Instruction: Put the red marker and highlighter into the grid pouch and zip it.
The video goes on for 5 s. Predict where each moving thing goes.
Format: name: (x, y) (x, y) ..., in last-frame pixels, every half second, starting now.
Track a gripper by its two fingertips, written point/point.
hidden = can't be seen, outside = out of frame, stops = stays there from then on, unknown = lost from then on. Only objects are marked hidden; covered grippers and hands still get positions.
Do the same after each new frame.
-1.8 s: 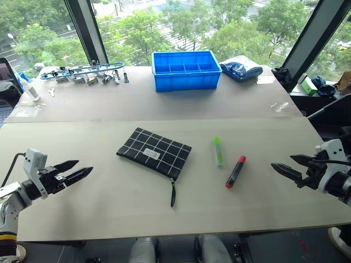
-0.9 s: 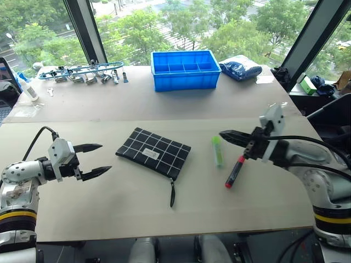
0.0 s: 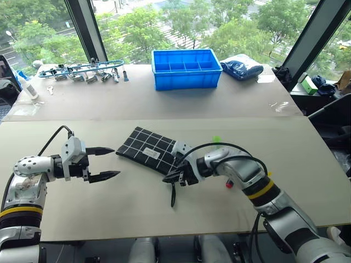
black grid pouch: (154, 153) (156, 150) (157, 148) (158, 149) (159, 149) (160, 148) (161, 148) (162, 148) (163, 147) (164, 139) (166, 134)
left gripper: (115, 150)/(121, 172) (117, 150)/(123, 171) (112, 153)/(119, 174) (113, 150)/(119, 172) (119, 150)/(123, 174) (128, 150)/(129, 175) (136, 147)/(138, 171) (141, 153)/(143, 168) (144, 161)/(144, 164) (145, 153)/(146, 155) (148, 147)/(148, 149)
right gripper: (165, 178)/(162, 181) (179, 158)/(178, 161) (186, 146)/(184, 148) (185, 146)/(184, 149) (186, 148)/(184, 151) (187, 148)/(185, 150) (188, 149)/(186, 151) (189, 149)/(187, 151) (189, 148)/(187, 150) (203, 125)/(197, 129) (213, 128)/(203, 133)

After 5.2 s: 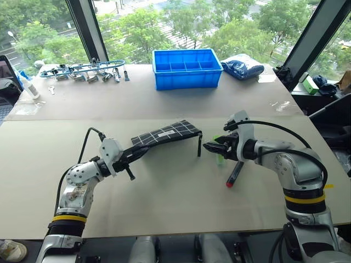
black grid pouch: (167, 134) (168, 132) (169, 132) (170, 132) (172, 133) (173, 133) (175, 132) (177, 134) (180, 135) stops
left gripper: (149, 146)/(149, 148) (151, 143)/(152, 145) (152, 142)/(153, 145) (153, 142)/(154, 144) (154, 142)/(154, 144) (154, 141)/(155, 143) (156, 141)/(156, 143) (158, 142)/(158, 144) (160, 143)/(161, 145) stops
right gripper: (214, 139)/(203, 145) (206, 137)/(195, 142) (195, 137)/(194, 139) (182, 138)/(180, 139) (170, 140)/(168, 141) (160, 140)/(159, 142) (173, 138)/(169, 142) (207, 138)/(197, 143) (242, 138)/(225, 145) (255, 154)/(236, 159) (249, 164)/(232, 166)

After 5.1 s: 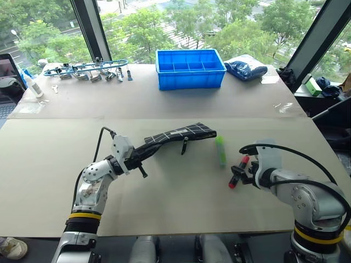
red marker: (239, 172) (244, 173) (247, 156) (234, 124) (220, 131) (224, 134) (227, 135) (227, 133) (217, 132) (205, 135) hidden
right gripper: (248, 166)/(231, 168) (242, 171)/(233, 174) (244, 158)/(240, 161) (231, 122)/(229, 127) (220, 127)/(219, 134) (224, 130)/(222, 137) (226, 132)/(225, 138) (226, 130)/(225, 136) (217, 128)/(216, 135) (196, 131)/(196, 137) (183, 131)/(182, 138)

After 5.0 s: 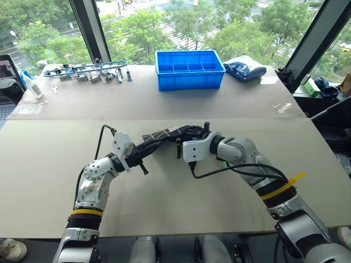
black grid pouch: (176, 135) (180, 136) (182, 136) (180, 135) (181, 136) (181, 135) (183, 135) (183, 136) (183, 135) (182, 131) (183, 136)
green highlighter: (219, 151) (219, 151) (219, 151) (219, 151) (221, 144) (245, 104) (218, 139) (211, 138) (199, 136) hidden hidden
right gripper: (183, 131)/(182, 137) (209, 120)/(202, 138) (230, 129)/(218, 145) (228, 155)/(215, 162) (226, 148)/(221, 151) (253, 108)/(248, 115) (228, 133)/(227, 144) (219, 132)/(219, 142) (198, 128)/(197, 139) (195, 124)/(194, 137) (216, 160)/(209, 171)

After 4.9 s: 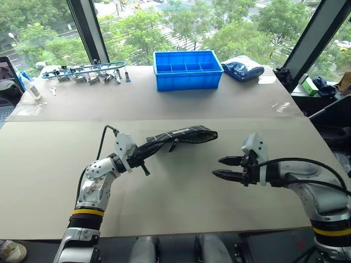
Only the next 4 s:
black grid pouch: (183, 136) (183, 135) (183, 135) (185, 136) (188, 139) (188, 141) (191, 155) (190, 165) (189, 165)
left gripper: (163, 141)/(164, 144) (164, 141)/(164, 143) (164, 141)/(165, 143) (166, 142)/(166, 144) (167, 142)/(168, 144) (166, 143)/(167, 145) (165, 150)/(166, 152) (163, 158)/(168, 175) (143, 154)/(151, 171)
right gripper: (218, 161)/(212, 172) (200, 153)/(195, 161) (182, 146)/(178, 151) (185, 146)/(183, 148) (218, 147)/(216, 150) (230, 142)/(225, 149) (259, 136)/(249, 146) (248, 149)/(240, 162) (252, 148)/(243, 160)

